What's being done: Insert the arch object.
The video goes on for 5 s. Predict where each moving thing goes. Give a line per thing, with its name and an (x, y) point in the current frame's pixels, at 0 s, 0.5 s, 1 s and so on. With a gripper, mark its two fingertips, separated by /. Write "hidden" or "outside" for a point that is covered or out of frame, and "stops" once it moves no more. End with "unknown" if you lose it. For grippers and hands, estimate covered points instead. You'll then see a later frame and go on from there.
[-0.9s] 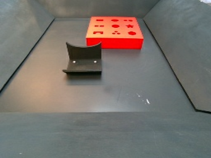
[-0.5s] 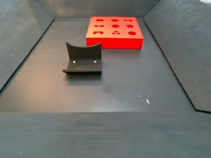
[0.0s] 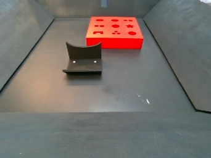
blue-gray arch peg: (104, 2) (98, 5) (94, 7) (91, 9) (92, 10) (94, 14) (94, 16) (95, 17) (96, 19) (97, 22) (98, 25)
robot gripper: outside outside outside (92, 6)/(91, 4) (92, 7)/(92, 5) (93, 12)/(93, 10) (94, 14)/(94, 12) (94, 15)/(95, 13) (95, 18)/(96, 16) (97, 22)/(97, 19) (98, 26)/(98, 23)

